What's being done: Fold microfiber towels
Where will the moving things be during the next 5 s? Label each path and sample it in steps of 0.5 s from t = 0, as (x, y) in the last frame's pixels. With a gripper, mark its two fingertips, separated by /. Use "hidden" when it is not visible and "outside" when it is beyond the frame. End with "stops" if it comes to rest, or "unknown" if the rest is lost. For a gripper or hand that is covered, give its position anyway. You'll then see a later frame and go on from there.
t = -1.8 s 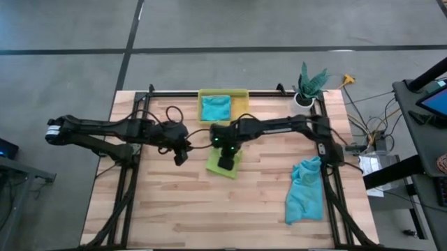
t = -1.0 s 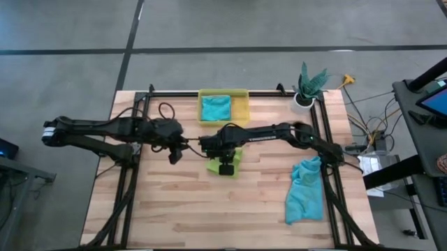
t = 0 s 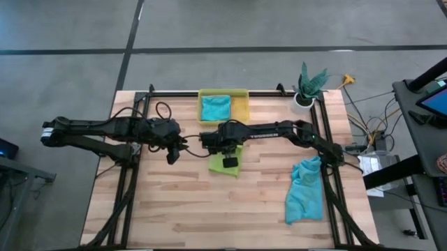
robot's left gripper: (187, 142)/(189, 146) (187, 142)/(188, 146) (187, 141)/(189, 145) (187, 139)/(188, 144) (187, 138)/(188, 142) (195, 139)/(197, 144) (212, 138)/(213, 142) (216, 148)/(216, 152) (226, 147)/(226, 151) (227, 153)/(226, 157) (232, 153)/(230, 157)
robot's right gripper: (227, 148)/(227, 148) (224, 157)/(224, 157) (226, 167)/(226, 164) (227, 172)/(227, 164) (232, 169)/(233, 161) (230, 144)/(233, 138) (236, 143)/(239, 139) (243, 155)/(245, 154) (247, 159)/(249, 157) (246, 165)/(248, 164) (247, 174)/(249, 173)

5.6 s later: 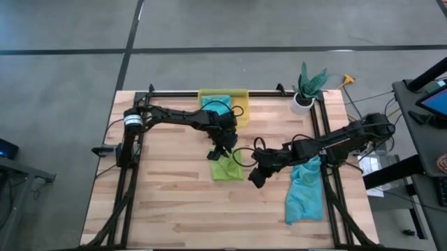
green microfiber towel: (227, 163) (227, 163) (227, 163) (226, 163) (226, 164) (223, 166) (221, 167) (218, 167) stops
robot's left gripper: (230, 154)/(228, 157) (229, 154)/(227, 158) (230, 154)/(228, 158) (226, 157)/(226, 157) (220, 157)/(220, 157) (211, 169)/(211, 169) (206, 171)/(206, 172) (199, 168)/(197, 174) (193, 166)/(192, 172) (180, 167)/(180, 173) (182, 167)/(182, 173)
robot's right gripper: (248, 179)/(250, 177) (248, 179)/(250, 177) (250, 176)/(252, 175) (250, 174)/(251, 172) (249, 171)/(250, 169) (249, 169)/(250, 167) (235, 178)/(237, 174) (232, 172)/(234, 165) (224, 173)/(225, 165) (223, 179)/(224, 172) (223, 183)/(225, 177)

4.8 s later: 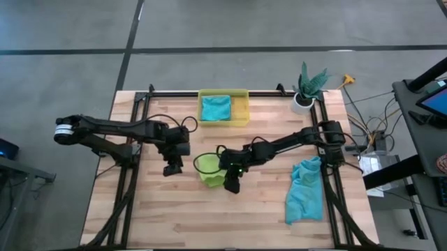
green microfiber towel: (216, 169) (217, 169) (217, 169) (217, 170) (218, 175) stops
robot's right gripper: (223, 185)/(225, 179) (218, 177)/(220, 171) (218, 178)/(219, 172) (216, 176)/(216, 176) (219, 189)/(219, 189) (219, 191)/(219, 188) (223, 188)/(225, 182) (221, 185)/(225, 182) (235, 183)/(241, 183) (233, 186)/(240, 188) (228, 192)/(233, 194)

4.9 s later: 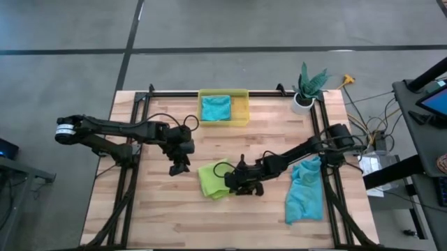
robot's right gripper: (229, 192)/(235, 194) (228, 189)/(233, 191) (230, 187)/(235, 189) (232, 184)/(237, 185) (232, 183)/(238, 184) (233, 182)/(239, 184) (232, 181)/(237, 183) stops

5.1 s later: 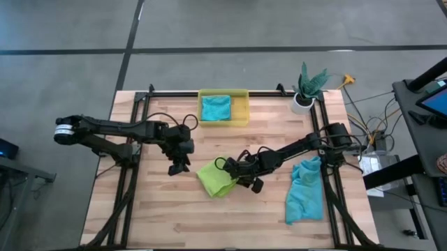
robot's right gripper: (232, 179)/(236, 182) (232, 179)/(235, 181) (230, 177)/(230, 177) (224, 172)/(224, 172) (231, 169)/(231, 169) (220, 165)/(220, 165) (224, 169)/(224, 169) (233, 174)/(233, 174) (238, 176)/(238, 176) (241, 177)/(246, 177) (235, 165)/(240, 165)

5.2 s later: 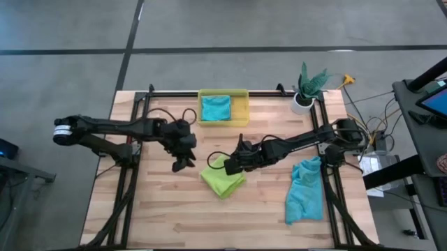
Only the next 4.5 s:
green microfiber towel: (223, 177) (223, 177) (223, 177) (223, 177) (223, 177) (223, 177) (224, 178) (226, 182) (226, 178) (219, 150)
robot's left gripper: (195, 161)/(194, 167) (188, 144)/(188, 151) (194, 135)/(197, 140) (207, 155)/(210, 158) (214, 157)/(216, 161) (214, 160)/(216, 164) (219, 168)/(221, 172) (221, 171)/(222, 172) (222, 169)/(222, 170) (216, 143)/(216, 143)
robot's right gripper: (235, 168)/(240, 166) (228, 164)/(233, 162) (227, 151)/(232, 148) (248, 132)/(253, 128) (264, 131)/(269, 128) (265, 134)/(270, 132) (265, 139)/(270, 137) (265, 143)/(270, 141) (268, 144)/(272, 141) (272, 143)/(276, 139)

